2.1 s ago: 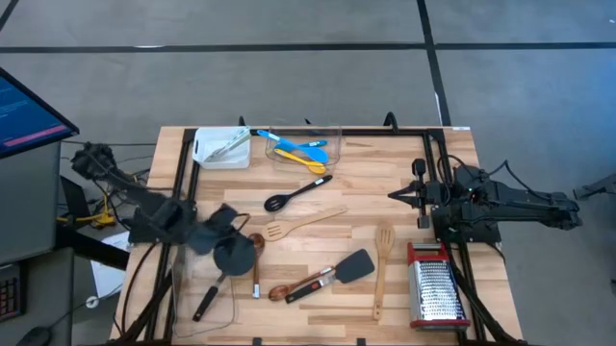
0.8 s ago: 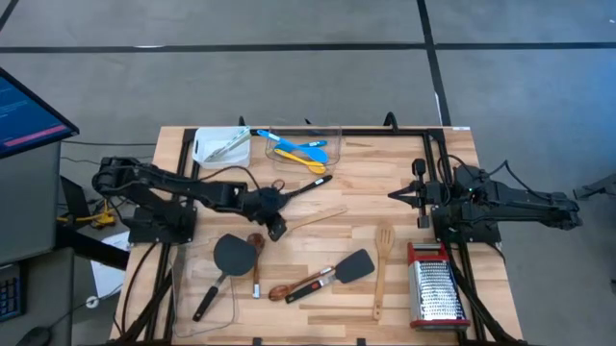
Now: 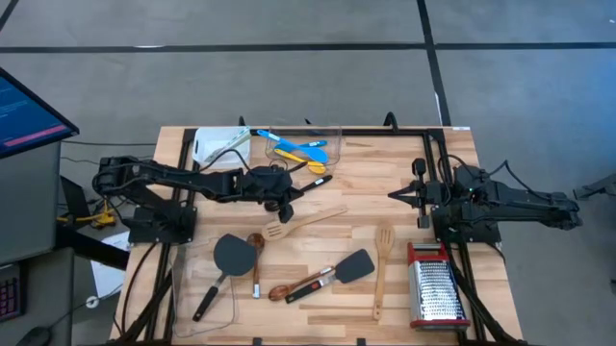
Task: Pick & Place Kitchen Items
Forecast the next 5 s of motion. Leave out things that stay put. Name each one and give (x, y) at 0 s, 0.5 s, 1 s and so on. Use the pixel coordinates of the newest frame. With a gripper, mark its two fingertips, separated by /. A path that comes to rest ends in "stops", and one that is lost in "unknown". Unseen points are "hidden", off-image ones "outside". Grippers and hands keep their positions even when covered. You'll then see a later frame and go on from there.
robot's left gripper: (303, 195)/(303, 195) (313, 194)/(313, 194) (298, 189)/(298, 189) (297, 185)/(298, 188) (291, 186)/(295, 194) (288, 190)/(292, 198) (285, 193)/(289, 200) (287, 194)/(289, 197) (288, 195)/(288, 196) (290, 204)/(290, 205) (290, 206)/(291, 208)

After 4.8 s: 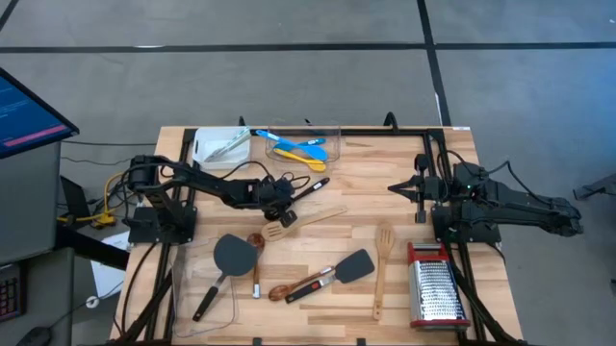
robot's left gripper: (290, 206)/(290, 207) (288, 205)/(291, 210) (297, 195)/(300, 200) (314, 178)/(317, 184) (342, 176)/(345, 183) (339, 187)/(341, 192) (340, 184)/(342, 189) (343, 178)/(345, 184) (328, 166)/(331, 170) (295, 193)/(298, 197) (296, 193)/(299, 198)

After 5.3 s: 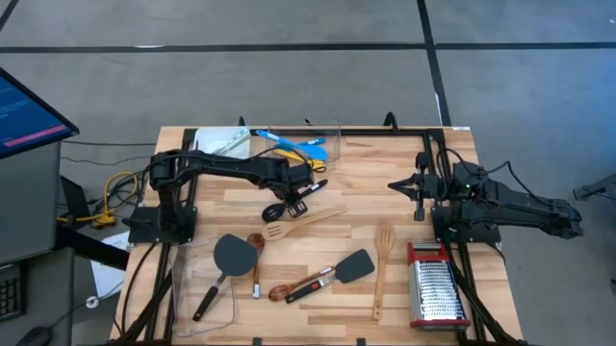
black slotted spoon: (291, 202) (291, 202) (291, 203) (292, 195) (292, 185) (291, 178) (291, 160) (298, 141) (304, 133) (302, 137) (301, 140)
robot's left gripper: (292, 195)/(295, 200) (289, 203)/(292, 207) (288, 206)/(289, 208) (292, 203)/(292, 204) (292, 188)/(292, 189) (289, 185)/(290, 186) (288, 164)/(289, 165) (302, 141)/(303, 142) (302, 133)/(303, 134) (302, 135)/(302, 135) (301, 144)/(302, 145)

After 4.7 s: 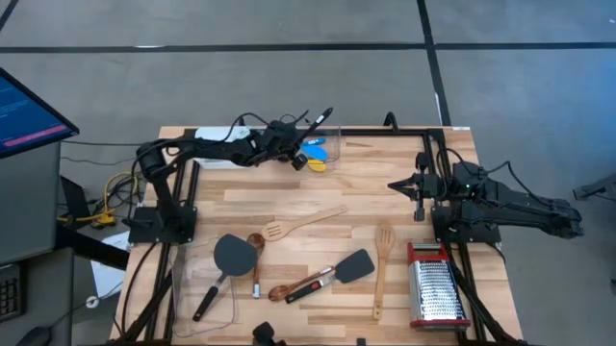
robot's left gripper: (301, 140)/(301, 141) (301, 144)/(301, 145) (299, 143)/(301, 145) (299, 143)/(302, 145) (300, 143)/(302, 146) (298, 142)/(303, 147) (299, 132)/(305, 138) (300, 122)/(306, 128) (302, 125)/(307, 131) (315, 156)/(319, 164) (322, 206)/(323, 216)

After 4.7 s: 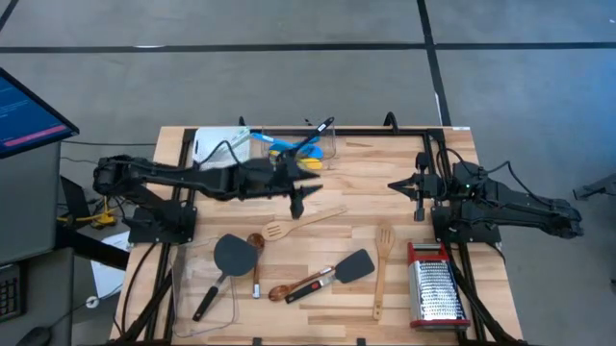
robot's left gripper: (320, 176)/(323, 185) (320, 223)/(320, 233) (319, 228)/(319, 238) (309, 220)/(310, 229) (298, 218)/(300, 226) (299, 213)/(301, 221) (299, 207)/(301, 211) (309, 211)/(309, 211) (289, 221)/(289, 221) (272, 233)/(272, 233) (266, 234)/(266, 234)
robot's right gripper: (388, 185)/(388, 185) (388, 185)/(388, 185) (388, 185)/(388, 185) (388, 185)/(388, 185) (388, 185)/(388, 185) (388, 185)/(388, 185) (388, 185)/(388, 185) (385, 186)/(385, 186) (356, 193)/(356, 193) (338, 196)/(338, 196) (332, 197)/(332, 197)

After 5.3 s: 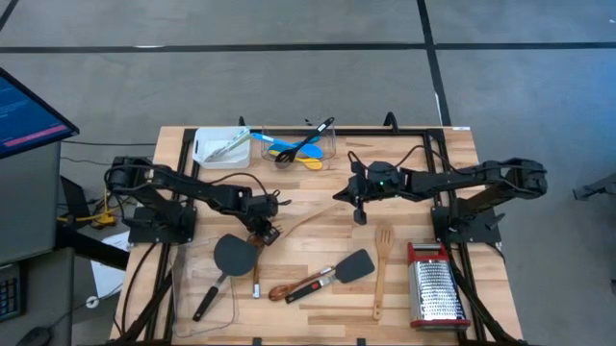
robot's right gripper: (332, 197)/(332, 197) (334, 201)/(334, 201) (333, 192)/(333, 192) (334, 199)/(334, 199) (323, 200)/(323, 200) (324, 210)/(321, 201) (325, 212)/(322, 198) (325, 211)/(323, 200) (327, 215)/(325, 206) stops

